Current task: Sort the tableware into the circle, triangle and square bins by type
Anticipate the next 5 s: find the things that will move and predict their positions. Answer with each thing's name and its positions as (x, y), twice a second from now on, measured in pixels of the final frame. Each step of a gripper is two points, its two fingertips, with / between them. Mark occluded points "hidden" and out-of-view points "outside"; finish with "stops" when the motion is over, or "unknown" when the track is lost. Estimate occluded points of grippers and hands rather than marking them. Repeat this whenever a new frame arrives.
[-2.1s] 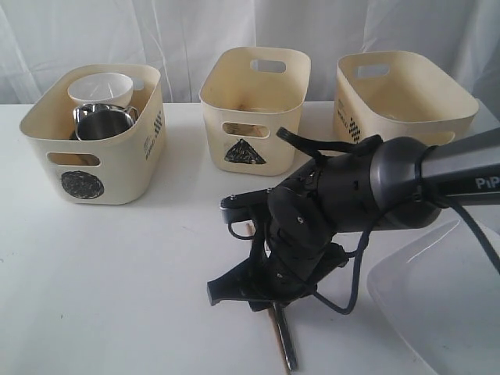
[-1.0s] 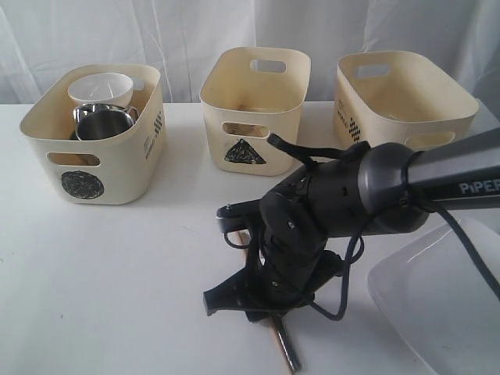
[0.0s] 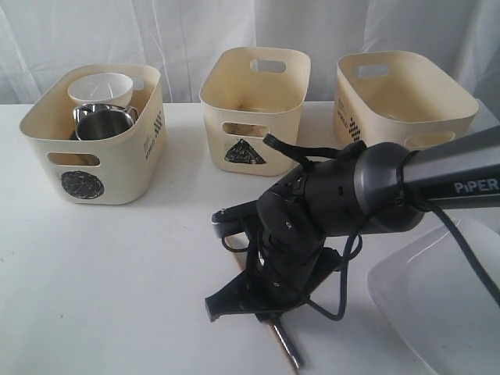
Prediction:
metal table knife: (264, 300) (256, 298) (256, 298) (256, 298) (256, 298) (256, 298) (256, 299) (249, 301) (233, 250) (226, 168) (257, 82)
wooden chopstick: (262, 305) (228, 307) (213, 310) stops
robot's right gripper: (259, 316)/(274, 310) (265, 308)/(265, 308) (264, 305)/(264, 305) (262, 302)/(262, 302) (256, 300)/(264, 296) (248, 298)/(266, 289) (256, 309)/(274, 299) (258, 332)/(266, 327) (245, 280)/(254, 277) (230, 194)/(239, 191) (257, 94)/(265, 93)

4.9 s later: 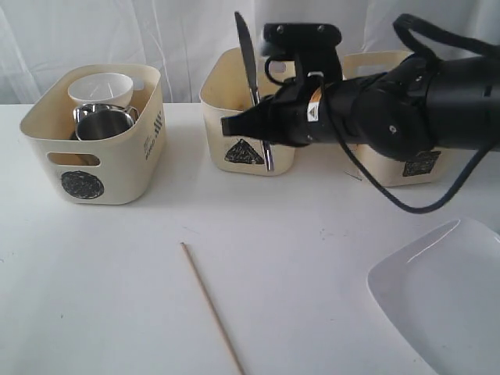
metal table knife: (254, 91) (271, 42) (263, 41) (262, 46) (264, 55) (257, 88) (249, 122) (248, 127) stops
robot's right gripper: (255, 118)/(264, 117) (267, 61)/(276, 61) (255, 51)/(263, 50) (264, 64)/(271, 64) (264, 77)/(270, 76) (254, 81)/(272, 77) (293, 110)/(313, 105) (294, 156)/(318, 148) (279, 261)/(304, 253) (227, 311)/(267, 296) (208, 347)/(244, 328)

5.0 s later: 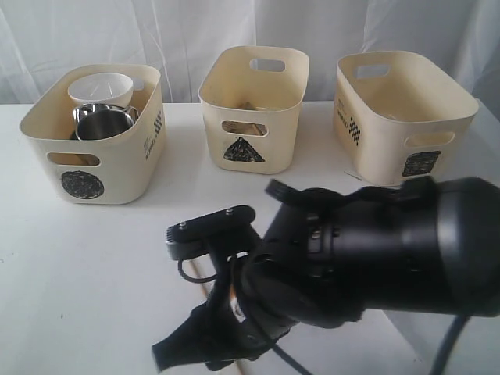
wooden chopstick: (213, 310) (213, 310) (213, 310) (213, 310) (213, 310) (209, 311) (190, 314) (196, 195) (246, 79) (266, 47) (259, 80)
robot's right gripper: (208, 347)/(244, 328) (228, 330)/(262, 302) (202, 333)/(237, 305) (194, 344)/(228, 315) (205, 336)/(240, 312) (207, 349)/(240, 324) (204, 345)/(209, 341) (187, 219)/(193, 217) (269, 72)/(273, 73) (267, 46)/(271, 46) (261, 62)/(265, 62)

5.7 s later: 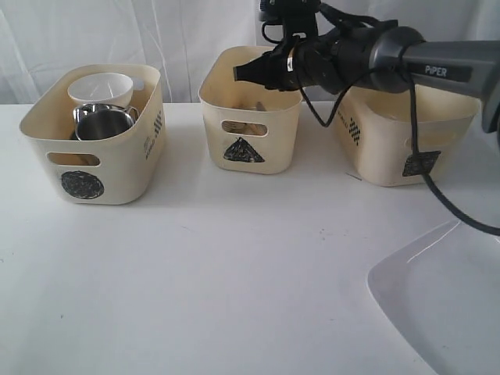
robot's right gripper: (265, 74)/(281, 72) (287, 83)/(305, 81) (337, 123)/(358, 119) (391, 160)/(414, 154) (486, 195)/outside outside outside outside outside outside outside

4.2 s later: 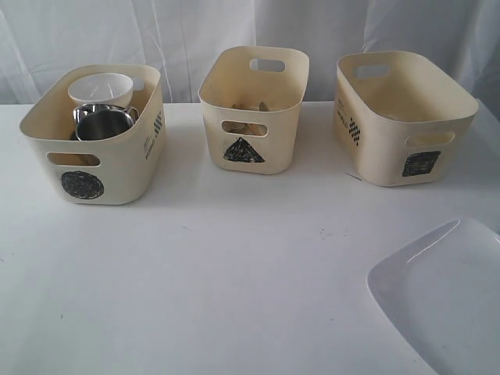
robot's right gripper: outside outside outside outside outside outside (417, 303)/(484, 293) (379, 304)/(434, 261) (356, 322)/(401, 270) (351, 308)/(399, 265) (358, 310)/(404, 267)

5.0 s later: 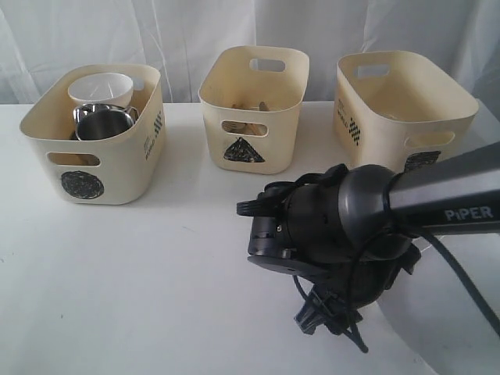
white square plate: (462, 302) (462, 302) (462, 302) (462, 301) (463, 286) (471, 258) (480, 230) (487, 192) (489, 128) (491, 64) (479, 41)
robot's right gripper: (358, 311)/(404, 267) (370, 309)/(416, 266) (387, 325)/(432, 282) (387, 323)/(417, 297) (387, 300)/(393, 295) (368, 227)/(371, 225) (396, 195)/(400, 193) (418, 168)/(422, 167) (412, 82)/(416, 80) outside outside

